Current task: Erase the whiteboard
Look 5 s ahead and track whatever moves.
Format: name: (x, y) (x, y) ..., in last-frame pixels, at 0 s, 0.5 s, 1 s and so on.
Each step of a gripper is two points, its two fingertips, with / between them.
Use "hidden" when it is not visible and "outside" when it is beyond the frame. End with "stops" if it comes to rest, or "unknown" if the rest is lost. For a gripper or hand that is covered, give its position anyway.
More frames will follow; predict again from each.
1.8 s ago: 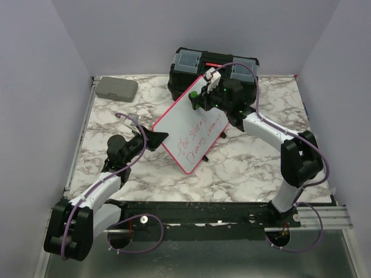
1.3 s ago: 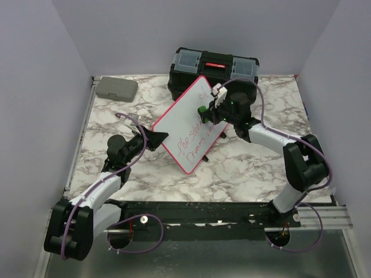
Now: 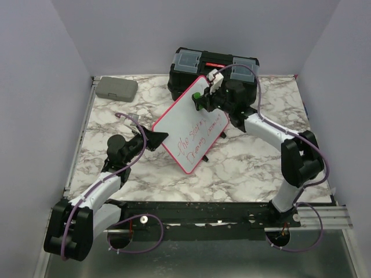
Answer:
green and black eraser: (198, 101) (198, 100) (199, 99) (209, 104) (197, 95) (202, 92) (206, 94) (209, 98) (207, 104) (212, 101) (207, 94)
robot's right gripper: (197, 100)/(197, 99) (206, 104)/(207, 104) (198, 97)/(199, 96) (208, 102)/(209, 101) (196, 93)/(197, 93) (208, 99)/(209, 99) (198, 97)/(198, 97) (210, 99)/(211, 99) (197, 90)/(198, 90) (211, 95)/(212, 94) (198, 96)/(199, 96)

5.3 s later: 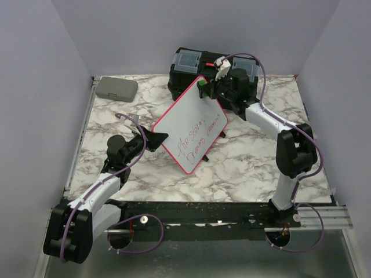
green and black eraser: (202, 89) (211, 94) (177, 121) (198, 102) (205, 93) (201, 84) (203, 103) (197, 100) (190, 126) (187, 136) (185, 148)
robot's right gripper: (203, 87)/(203, 86) (209, 93)/(209, 93) (177, 119)/(177, 118) (186, 110)/(187, 109) (208, 90)/(208, 90) (201, 82)/(202, 82) (200, 102)/(201, 102) (198, 97)/(198, 97) (190, 124)/(190, 124) (184, 132)/(185, 132) (184, 146)/(184, 146)

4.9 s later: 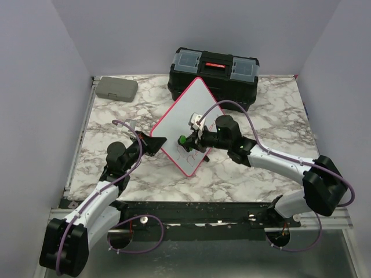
green and black eraser: (185, 144) (184, 155) (183, 156) (182, 156) (182, 156) (181, 155) (182, 154) (183, 150) (185, 153) (184, 153) (180, 155)
robot's right gripper: (184, 141)/(184, 141) (181, 155)/(181, 155) (183, 154)/(184, 153) (182, 149)/(182, 148) (181, 148)/(182, 148) (179, 152)/(179, 152) (179, 154)/(180, 154) (185, 142)/(185, 141) (184, 157)/(184, 157) (185, 148)/(185, 147) (178, 154)/(178, 153)

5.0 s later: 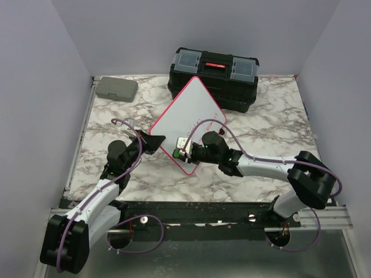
green and black eraser: (180, 155) (185, 155) (180, 149) (183, 146) (184, 144) (185, 143) (187, 147) (187, 150) (192, 150) (188, 150) (189, 145)
robot's right gripper: (178, 154)/(178, 154) (185, 153)/(185, 153) (179, 137)/(179, 136) (181, 151)/(181, 150) (184, 136)/(185, 135) (181, 151)/(181, 150) (187, 140)/(187, 139) (185, 156)/(185, 156) (191, 146)/(191, 146) (185, 150)/(185, 149) (188, 144)/(189, 144)

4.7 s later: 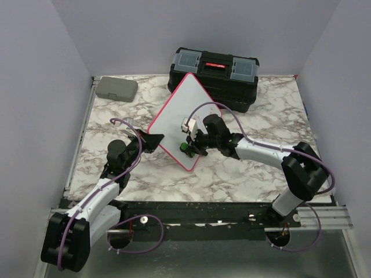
green and black eraser: (187, 150) (190, 141) (193, 133) (190, 133) (191, 128) (188, 134) (194, 131) (194, 132) (191, 131) (189, 136) (185, 127)
robot's right gripper: (187, 147)/(187, 146) (187, 146)/(187, 145) (188, 133)/(188, 132) (191, 140)/(191, 140) (191, 125)/(191, 124) (187, 133)/(187, 133) (192, 129)/(192, 128) (188, 137)/(188, 137) (190, 129)/(190, 129) (186, 136)/(186, 136) (188, 122)/(188, 122)

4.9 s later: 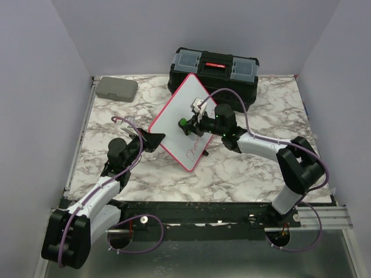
green and black eraser: (184, 126) (188, 128) (191, 131) (195, 133) (192, 131) (190, 130) (187, 129) (194, 127) (191, 128) (191, 127) (193, 130)
robot's right gripper: (185, 124)/(185, 123) (190, 134)/(190, 134) (185, 125)/(185, 125) (193, 131)/(193, 131) (184, 124)/(185, 124) (195, 126)/(195, 125) (186, 127)/(187, 127) (194, 121)/(194, 121) (190, 131)/(190, 131) (197, 117)/(198, 116) (195, 133)/(195, 132)

